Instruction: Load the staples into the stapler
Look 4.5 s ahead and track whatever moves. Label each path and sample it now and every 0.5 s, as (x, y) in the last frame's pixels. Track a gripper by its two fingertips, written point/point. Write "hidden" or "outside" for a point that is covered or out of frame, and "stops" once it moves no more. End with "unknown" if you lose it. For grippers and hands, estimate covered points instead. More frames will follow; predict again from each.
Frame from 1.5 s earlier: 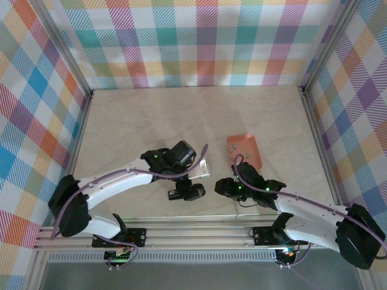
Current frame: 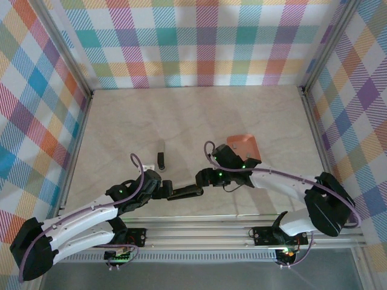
black stapler: (185, 192) (185, 193) (185, 190) (185, 175) (183, 159) stops
robot's left gripper: (146, 185)/(167, 184) (136, 185)/(158, 181) (130, 186)/(152, 180) (121, 181)/(143, 172) (113, 165)/(135, 156) (118, 155)/(141, 149) (111, 154)/(134, 147) (114, 152)/(135, 147) (117, 145)/(138, 142) (118, 145)/(138, 142)
robot's right gripper: (197, 181)/(208, 181) (191, 184)/(196, 171) (191, 194)/(191, 187) (188, 172)/(190, 169) (183, 163)/(187, 162) (177, 157)/(190, 157) (220, 142)/(242, 141) (257, 148)/(279, 149) (254, 147)/(275, 146) (255, 138)/(275, 137)

